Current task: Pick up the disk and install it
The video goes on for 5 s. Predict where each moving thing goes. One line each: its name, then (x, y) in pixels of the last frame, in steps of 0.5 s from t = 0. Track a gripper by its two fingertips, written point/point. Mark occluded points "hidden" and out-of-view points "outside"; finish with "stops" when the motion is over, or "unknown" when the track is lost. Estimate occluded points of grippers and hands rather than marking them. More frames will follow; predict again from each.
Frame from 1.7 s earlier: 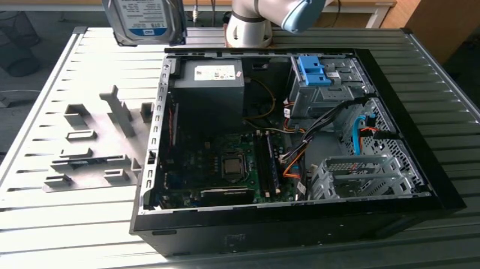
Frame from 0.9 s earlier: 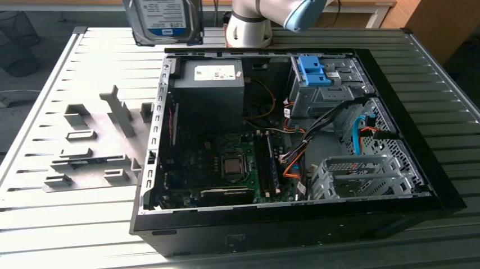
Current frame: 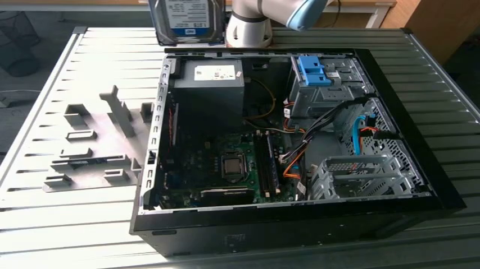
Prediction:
hard disk in blue caddy: (187, 6) (189, 7) (189, 9) (189, 10) (189, 12) (204, 12) (219, 12) (236, 12) (241, 14) (243, 16) (245, 20)

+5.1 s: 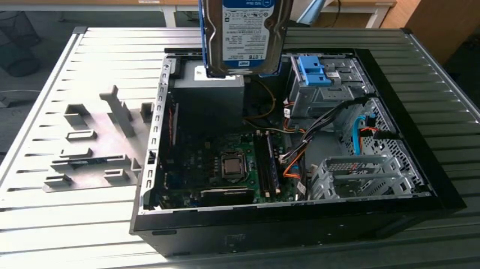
hard disk in blue caddy: (245, 21) (245, 21) (245, 21) (245, 21) (245, 21) (246, 26) (247, 34) (248, 36) (249, 39) (250, 42) (250, 45)
gripper: outside outside outside outside outside outside outside/(226, 12) (226, 9)/(228, 23) stops

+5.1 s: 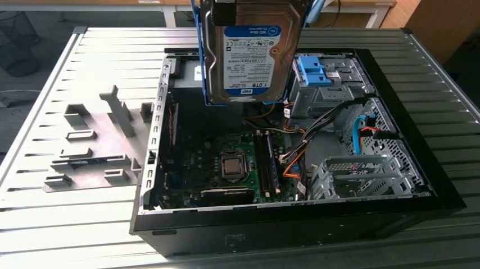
hard disk in blue caddy: (251, 46) (253, 46) (262, 47) (270, 53) (273, 64) (282, 66) (292, 67) (303, 68) (312, 70) (313, 75) (316, 80)
gripper: (226, 10)/(228, 24) (228, 10)/(230, 24) (243, 11)/(245, 25) (246, 18)/(249, 33) (248, 29)/(251, 45) (261, 33)/(265, 50) (282, 35)/(288, 51) (288, 35)/(294, 52) (288, 35)/(294, 52) (289, 38)/(295, 55) (291, 48)/(297, 65)

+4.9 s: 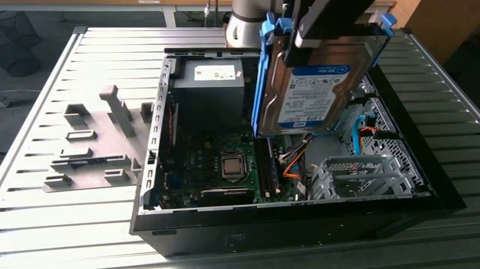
hard disk in blue caddy: (314, 79) (323, 82) (331, 84) (339, 87) (342, 89) (345, 91) (347, 94) (351, 97) (359, 104) (364, 111) (372, 115)
gripper: (290, 46)/(296, 63) (301, 52)/(307, 70) (315, 55)/(322, 72) (315, 55)/(323, 73) (315, 55)/(323, 73) (317, 59)/(325, 77) (321, 64)/(329, 82) (331, 67)/(339, 86) (337, 76)/(345, 95) (344, 83)/(354, 102) (356, 86)/(366, 105)

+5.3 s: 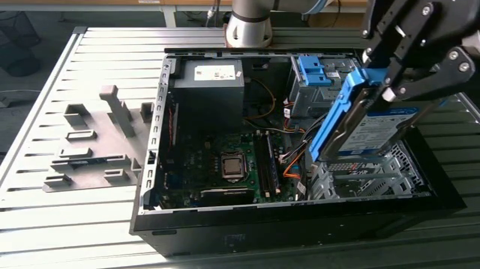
hard disk in blue caddy: (377, 117) (385, 118) (389, 119) (391, 120) (392, 123) (392, 125) (392, 128) (391, 130) (389, 132) stops
gripper: (364, 87)/(373, 106) (374, 90)/(385, 108) (375, 91)/(385, 109) (379, 93)/(390, 111) (383, 95)/(393, 114) (382, 99)/(392, 117) (383, 102)/(394, 120) (383, 104)/(393, 123) (381, 106)/(391, 124) stops

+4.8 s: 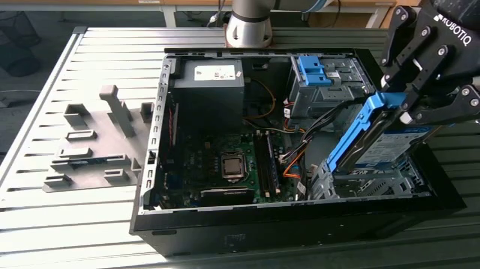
hard disk in blue caddy: (389, 133) (388, 134) (387, 135) (387, 136) (386, 137) (386, 137) (386, 138) (379, 148) (362, 171) (355, 181) (355, 181)
gripper: (380, 108)/(390, 126) (380, 109)/(389, 127) (379, 109)/(389, 127) (378, 112)/(388, 130) (378, 112)/(387, 130) (378, 112)/(387, 130) (378, 112)/(387, 130) (375, 109)/(388, 136) (373, 113)/(386, 139) (370, 120)/(380, 141) (370, 131)/(373, 139)

